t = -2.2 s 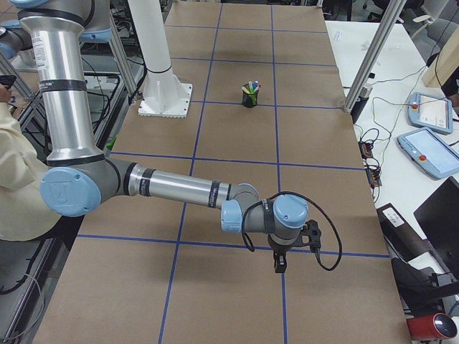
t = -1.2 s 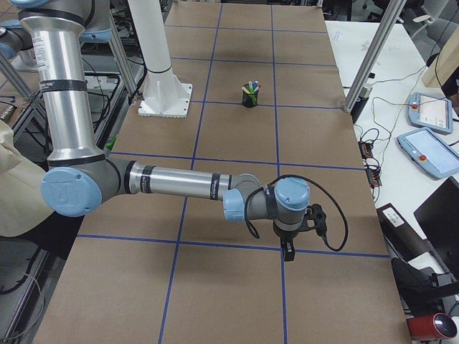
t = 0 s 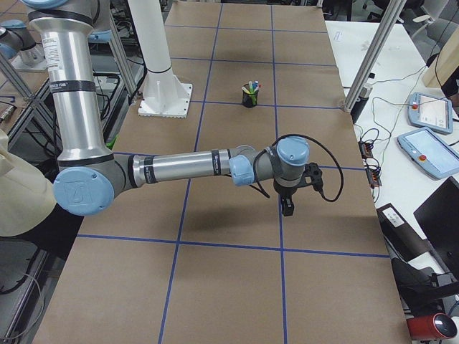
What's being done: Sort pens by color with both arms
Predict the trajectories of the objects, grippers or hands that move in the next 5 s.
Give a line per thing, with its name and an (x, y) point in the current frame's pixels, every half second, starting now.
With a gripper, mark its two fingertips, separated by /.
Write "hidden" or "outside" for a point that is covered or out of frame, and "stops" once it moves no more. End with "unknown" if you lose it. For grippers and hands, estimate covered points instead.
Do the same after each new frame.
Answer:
robot's right gripper: (279, 185)/(284, 208) (274, 153)/(279, 172) (272, 123)/(277, 141) (268, 106)/(272, 122) (265, 95)/(268, 109) (259, 82)/(261, 95) (258, 73)/(259, 84) (259, 70)/(259, 80) (255, 74)/(256, 82) (255, 79)/(255, 85) (254, 82)/(255, 87)

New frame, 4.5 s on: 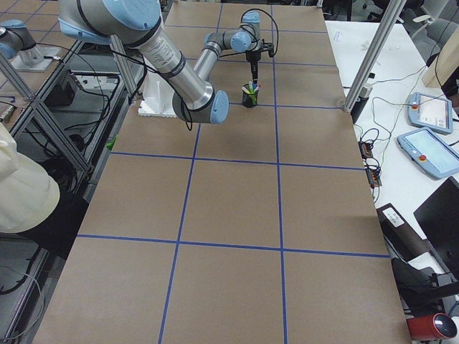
blue marker: (250, 91) (250, 91) (250, 91) (250, 91) (250, 90) (250, 86) (253, 82) (262, 79) (268, 82) (271, 96) (271, 104)
robot's right gripper: (255, 79)/(255, 85) (254, 82)/(255, 87) (255, 82)/(255, 86) (255, 82)/(256, 86) (256, 84)/(256, 86) (256, 82)/(257, 84) (260, 74)/(261, 76) (269, 65)/(269, 68) (279, 75)/(280, 77) (283, 89)/(283, 92) (281, 99)/(282, 101)

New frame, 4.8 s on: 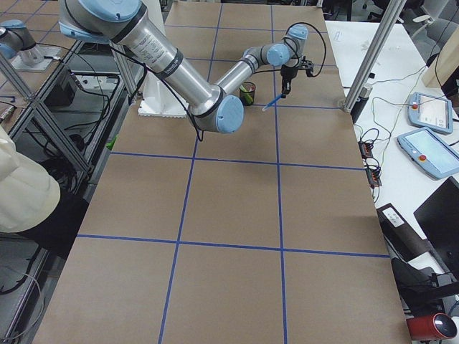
blue marker: (273, 102) (269, 105) (266, 108) (264, 110) (264, 110) (264, 112) (264, 114) (265, 117) hidden hidden hidden
robot's left gripper: outside outside outside outside outside outside outside outside (279, 1)/(281, 6) (276, 13)/(280, 19) (267, 31)/(274, 39)
robot's right gripper: (283, 96)/(283, 98) (279, 102)/(279, 104) (275, 106)/(275, 108) (274, 106)/(274, 109) (274, 107)/(274, 109) (275, 106)/(275, 110) (276, 104)/(275, 112) (276, 104)/(275, 114) (278, 121)/(278, 134) (284, 141)/(286, 156) (285, 154)/(290, 170)

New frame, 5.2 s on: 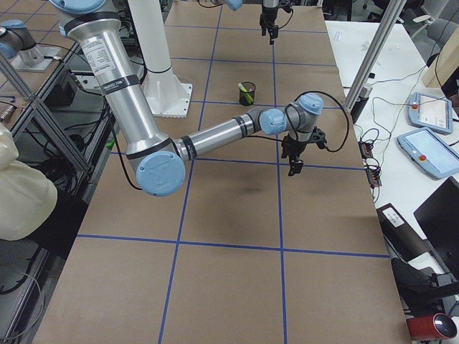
red and white marker: (248, 95) (248, 95) (248, 95) (248, 95) (248, 95) (248, 95) (248, 95) (248, 95) (248, 95) (250, 89) (253, 81)
robot's left gripper: (263, 38)/(270, 47) (258, 63)/(267, 72) (260, 76)/(269, 87) (253, 84)/(260, 95) (250, 87)/(255, 96) (248, 87)/(252, 95) (248, 87)/(251, 93) (249, 88)/(251, 92) (250, 88)/(251, 91) (248, 81)/(249, 84) (246, 73)/(247, 76)
robot's right gripper: (283, 160)/(290, 176) (279, 174)/(289, 191) (277, 179)/(287, 197) stops

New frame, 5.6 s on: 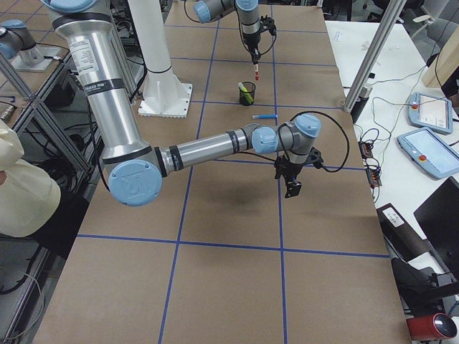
red and white marker: (256, 70) (273, 73) (280, 81) (283, 91) (281, 98) (276, 102) (271, 105) (266, 109) (265, 108) stops
robot's left gripper: (256, 63)/(257, 65) (271, 67)/(273, 69) (281, 75)/(282, 77) (281, 88)/(283, 89) (273, 96)/(275, 97) (267, 100)/(268, 101) (266, 101)/(268, 102) (263, 97)/(269, 101) (260, 85)/(266, 91) (253, 64)/(257, 73) (258, 45)/(260, 56)
robot's right gripper: (277, 180)/(287, 197) (277, 179)/(287, 197) (277, 179)/(287, 196) (278, 179)/(287, 196) (277, 179)/(287, 196) (277, 179)/(287, 197) (277, 180)/(287, 197) (277, 180)/(287, 197) (278, 178)/(288, 196) (281, 168)/(290, 186) (285, 151)/(292, 168)

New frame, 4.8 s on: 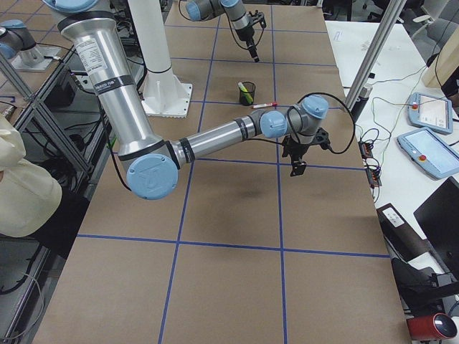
robot's left gripper: (254, 55)/(257, 65) (263, 34)/(263, 44) (271, 13)/(269, 23) outside/(273, 8) outside outside stops
robot's right gripper: (284, 160)/(292, 178) (283, 140)/(288, 157) (276, 123)/(280, 139) (269, 107)/(271, 122) (262, 96)/(263, 109) (255, 90)/(255, 103) (247, 85)/(246, 97) (241, 83)/(239, 94) (240, 82)/(238, 91) stops

